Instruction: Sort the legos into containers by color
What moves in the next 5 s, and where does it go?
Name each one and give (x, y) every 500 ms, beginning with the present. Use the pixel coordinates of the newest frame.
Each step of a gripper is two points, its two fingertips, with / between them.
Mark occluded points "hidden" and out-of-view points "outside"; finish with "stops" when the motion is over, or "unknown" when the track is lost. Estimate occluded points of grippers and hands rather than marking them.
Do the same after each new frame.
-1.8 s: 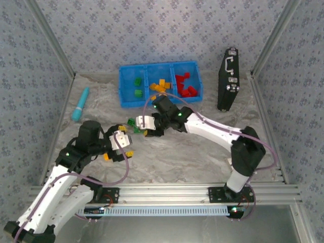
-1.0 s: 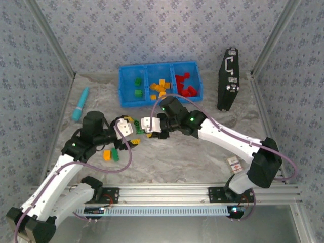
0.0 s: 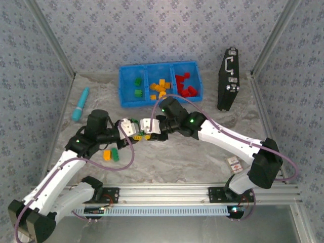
green rectangular lego brick: (136, 123) (136, 104) (138, 88) hidden hidden hidden (132, 89) stops
green lego brick: (139, 130) (139, 127) (138, 125) (138, 125) (138, 125) (138, 125) (138, 125) (137, 126) (137, 126) (140, 128) (148, 124)
robot's left gripper: (139, 130)/(141, 136) (134, 112)/(138, 117) (133, 81)/(137, 83) (134, 79)/(138, 81) (131, 84)/(138, 86) (128, 79)/(137, 81) (103, 66)/(120, 71) (90, 85)/(112, 95) (89, 87)/(111, 98) (95, 97)/(114, 110) (116, 107)/(127, 124)
robot's right gripper: (145, 136)/(145, 130) (159, 120)/(166, 101) (167, 118)/(179, 103) (160, 125)/(168, 112) (152, 131)/(159, 117) (148, 135)/(153, 121) (140, 135)/(144, 121) (136, 131)/(142, 119) (138, 129)/(143, 121) (140, 128)/(142, 124) (151, 125)/(153, 120)

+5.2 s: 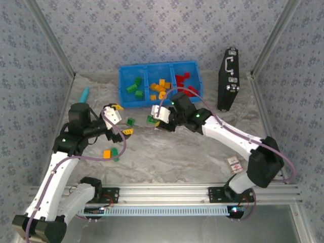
green lego brick: (152, 120) (154, 124) (155, 127) (155, 130) (155, 129) (152, 117) hidden hidden hidden (131, 94) (130, 95)
robot's left gripper: (124, 111)/(132, 129) (140, 119)/(143, 139) (149, 120)/(150, 138) (154, 122)/(154, 138) (155, 127)/(155, 133) (152, 121)/(153, 127) (134, 94)/(138, 97) (131, 79)/(135, 81) (131, 85)/(136, 86) (126, 77)/(137, 80) (88, 67)/(107, 72)
robot's right gripper: (156, 124)/(157, 119) (163, 128)/(164, 122) (161, 132)/(162, 126) (160, 134)/(160, 128) (160, 134)/(160, 127) (164, 139)/(167, 117) (176, 128)/(187, 108) (184, 117)/(201, 107) (180, 117)/(197, 109) (177, 113)/(194, 106) (148, 120)/(161, 112)

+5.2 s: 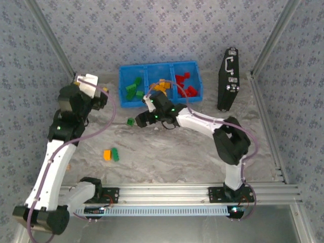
small green square lego brick: (131, 122) hidden hidden hidden hidden hidden hidden (136, 100) stops
robot's left gripper: (83, 84)/(103, 89) (79, 99)/(100, 104) (79, 102)/(100, 107) (80, 102)/(101, 107) (79, 103)/(100, 108) (78, 105)/(99, 110) (84, 128)/(101, 126) (104, 148)/(118, 142) (110, 157)/(121, 151) (111, 157)/(122, 152) (112, 159)/(121, 155)
robot's right gripper: (138, 120)/(152, 114) (127, 126)/(142, 122) (126, 122)/(137, 119) (131, 122)/(137, 120) (138, 118)/(142, 117) (131, 88)/(135, 86) (132, 95)/(139, 91) (134, 87)/(142, 82) (155, 85)/(164, 78) (165, 93)/(175, 87) (166, 94)/(176, 88)

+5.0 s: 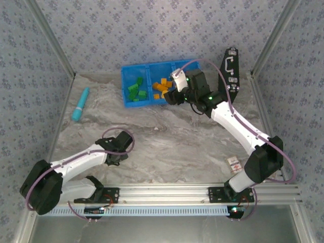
robot's left gripper: (112, 159)/(121, 155) (116, 157)/(121, 155) (124, 137)/(128, 136) (134, 96)/(138, 96) (135, 88)/(141, 88) (127, 78)/(138, 78) (98, 124)/(110, 121) (98, 152)/(110, 146) (100, 159)/(112, 150) (106, 157)/(113, 152) (119, 136)/(125, 134)
robot's right gripper: (166, 94)/(176, 88) (168, 94)/(178, 88) (173, 93)/(184, 87) (182, 99)/(193, 94) (186, 112)/(198, 108) (186, 114)/(198, 110) (178, 112)/(189, 107) (176, 107)/(188, 102) (175, 107)/(187, 102) (176, 106)/(187, 102) (178, 107)/(191, 102)

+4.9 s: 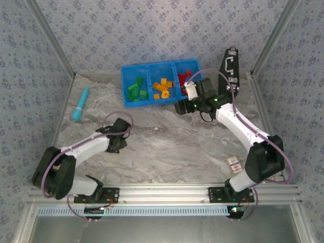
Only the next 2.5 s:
robot's left gripper: (114, 146)/(119, 144) (148, 95)/(153, 94) (164, 87)/(170, 86) (143, 80)/(154, 80) (88, 119)/(104, 117) (88, 122)/(105, 119)
robot's right gripper: (177, 107)/(189, 102) (187, 108)/(200, 104) (192, 113)/(205, 111) (196, 111)/(211, 108) (201, 103)/(220, 102) (210, 116)/(228, 116)

